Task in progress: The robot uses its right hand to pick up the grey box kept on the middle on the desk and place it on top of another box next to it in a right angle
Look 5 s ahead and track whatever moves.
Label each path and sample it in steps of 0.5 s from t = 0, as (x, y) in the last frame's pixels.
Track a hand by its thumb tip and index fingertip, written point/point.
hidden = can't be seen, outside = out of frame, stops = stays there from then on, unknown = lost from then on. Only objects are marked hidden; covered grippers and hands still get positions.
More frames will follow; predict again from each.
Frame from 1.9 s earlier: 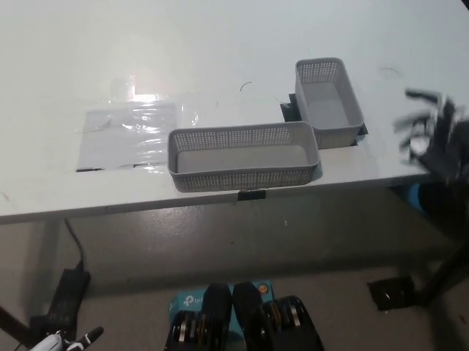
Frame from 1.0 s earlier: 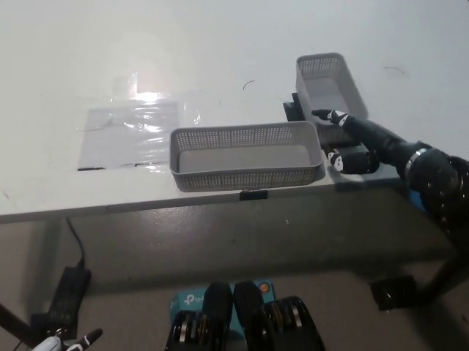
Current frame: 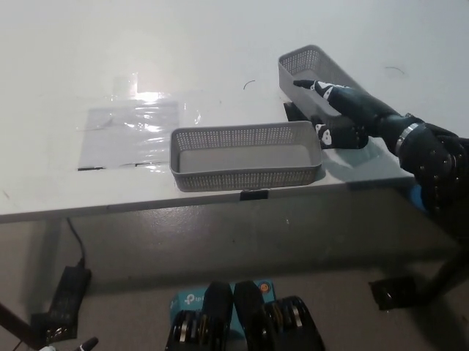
grey perforated plastic box: (324, 91) (324, 91) (324, 91) (326, 95) (331, 94) (339, 92) (354, 88) (361, 94) (354, 97) (354, 95) (354, 70)
right robot hand: (314, 118)/(293, 83) (326, 104)/(305, 72) (335, 103)/(314, 71) (348, 123)/(326, 92) (355, 126)/(334, 98) (352, 129)/(333, 107) (346, 135)/(331, 117) (334, 138)/(328, 119) (321, 133)/(320, 114) (319, 122)/(320, 106) (317, 102)/(317, 85)
left robot hand: (97, 340)/(59, 350) (95, 342)/(57, 350) (91, 344)/(55, 350) (77, 347)/(47, 350) outside (64, 346)/(35, 350) (59, 345)/(31, 350) (56, 345)/(28, 350) (55, 348)/(27, 350) stops

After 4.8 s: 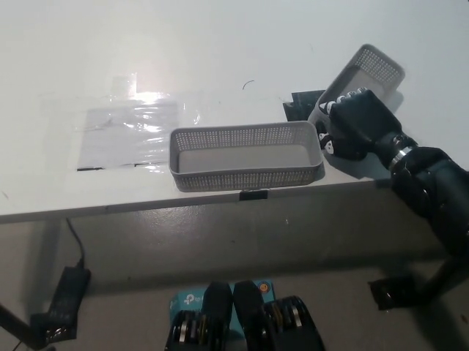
grey perforated plastic box: (355, 94) (351, 24) (308, 71) (269, 120) (254, 143) (254, 154) (245, 137) (244, 121) (260, 123) (265, 125) (259, 127)
right robot hand: (319, 124)/(320, 108) (313, 59)/(312, 39) (277, 103)/(275, 83) (246, 149)/(242, 127) (233, 175)/(227, 154) (229, 195)/(222, 178) (220, 192)/(213, 176) (220, 178)/(214, 161) (233, 171)/(231, 153) (237, 167)/(237, 151) (231, 168)/(232, 152)
left robot hand: (54, 349)/(26, 350) (54, 349)/(26, 350) (54, 340)/(22, 350) (53, 330)/(17, 350) (51, 323)/(15, 350) (54, 327)/(17, 350) (56, 331)/(19, 350) stops

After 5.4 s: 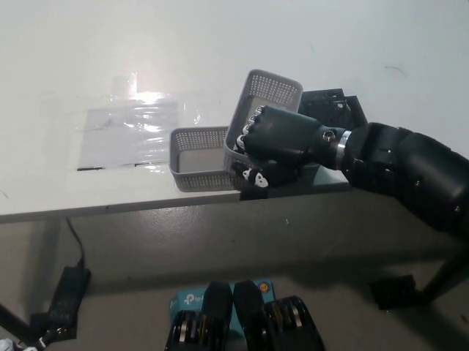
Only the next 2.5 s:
grey perforated plastic box: (262, 125) (255, 122) (238, 135) (229, 147) (229, 151) (229, 152)
right robot hand: (234, 165)/(234, 149) (241, 167)/(225, 142) (248, 164)/(222, 147) (260, 158)/(222, 139) (272, 151)/(224, 120) (338, 66)/(308, 23)

